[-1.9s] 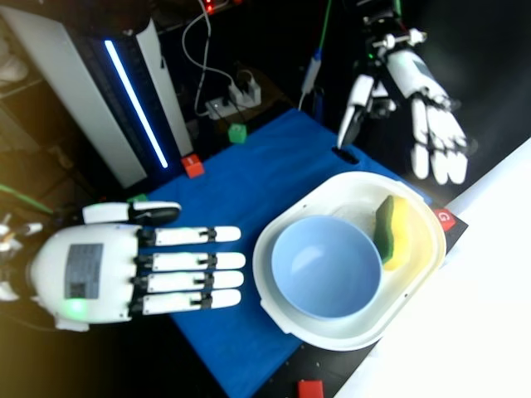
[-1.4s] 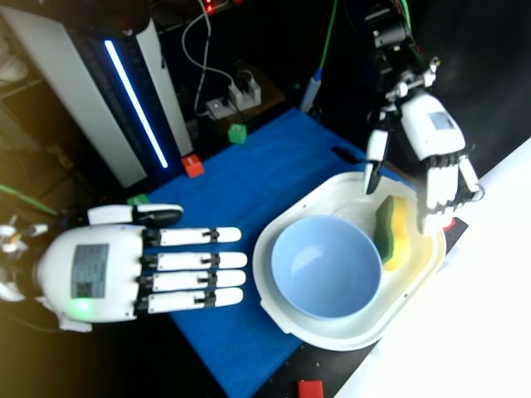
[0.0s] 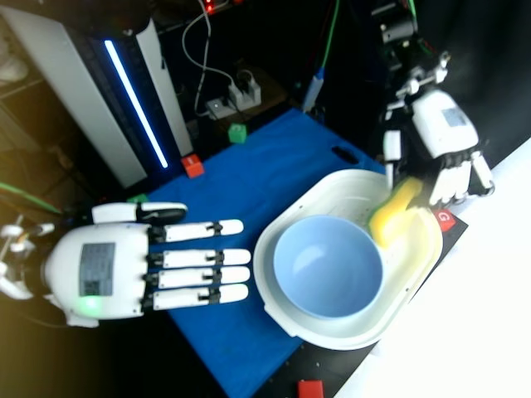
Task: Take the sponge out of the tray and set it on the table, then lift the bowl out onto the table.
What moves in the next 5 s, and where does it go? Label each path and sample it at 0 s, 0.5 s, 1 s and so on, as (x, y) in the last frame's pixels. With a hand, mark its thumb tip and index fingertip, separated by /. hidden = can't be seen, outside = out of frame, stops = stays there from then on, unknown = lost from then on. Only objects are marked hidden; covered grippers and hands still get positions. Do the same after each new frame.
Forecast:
yellow and green sponge: (397, 212) (361, 175) (305, 149) (275, 150) (268, 156) (269, 156) (270, 151) (270, 145) stops
light blue bowl: (328, 266) (328, 266) (328, 266) (328, 266) (328, 266) (328, 267) (329, 268) (329, 268) (329, 268) (332, 269) (337, 272)
left robot hand: (186, 211)/(242, 226) (186, 211)/(242, 227) (186, 212)/(242, 226) (189, 213)/(243, 226) (188, 213)/(242, 227) (189, 214)/(242, 226) (203, 208)/(262, 217) (226, 197)/(294, 203) (259, 214)/(327, 223) (280, 225)/(342, 235) (293, 232)/(346, 242)
right robot hand: (391, 187)/(432, 204) (361, 150)/(380, 169) (314, 122)/(318, 145) (284, 131)/(285, 149) (277, 136)/(284, 165) (284, 136)/(307, 172) (297, 130)/(342, 160) (309, 121)/(377, 141) (307, 126)/(373, 147) (305, 130)/(370, 151) (304, 131)/(367, 153)

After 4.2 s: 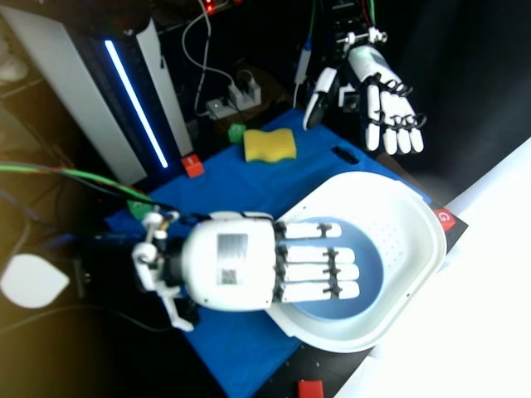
light blue bowl: (329, 268) (334, 271) (340, 273) (345, 277) (346, 279) (342, 279) (333, 273) (300, 244) (269, 217) (246, 198) (231, 184)
left robot hand: (272, 221)/(340, 231) (285, 228)/(344, 237) (298, 235)/(347, 244) (305, 239)/(341, 249) (306, 238)/(337, 246) (306, 233)/(338, 239) (300, 223)/(332, 227) (267, 191)/(298, 192) (235, 166)/(265, 164) (210, 165)/(233, 163) (187, 158)/(217, 159)
right robot hand: (306, 129)/(372, 149) (305, 130)/(369, 152) (303, 132)/(366, 154) (304, 132)/(366, 155) (304, 131)/(365, 154) (304, 131)/(364, 153) (304, 129)/(363, 152) (304, 125)/(363, 147) (305, 121)/(364, 142) (305, 116)/(365, 134) (304, 112)/(364, 129)

